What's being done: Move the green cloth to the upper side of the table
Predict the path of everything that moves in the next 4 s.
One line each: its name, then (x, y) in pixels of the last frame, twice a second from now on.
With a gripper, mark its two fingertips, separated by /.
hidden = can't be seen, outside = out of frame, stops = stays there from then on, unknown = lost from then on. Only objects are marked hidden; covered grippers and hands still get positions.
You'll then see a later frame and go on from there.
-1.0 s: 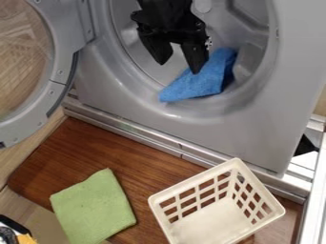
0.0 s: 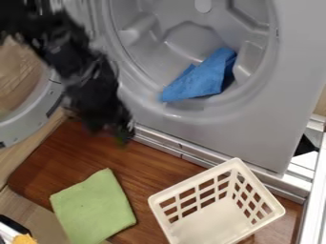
green cloth: (93, 208) (93, 208) (93, 208) (93, 208) (93, 208) (109, 202) (141, 194) (151, 191) (157, 189)
black robot gripper: (94, 133)/(122, 146) (80, 166)/(109, 181) (66, 184)/(95, 200) (69, 197)/(99, 212) (74, 202)/(103, 215) (94, 193)/(123, 206) (130, 182)/(157, 197) (140, 176)/(168, 192) (147, 173)/(175, 188)

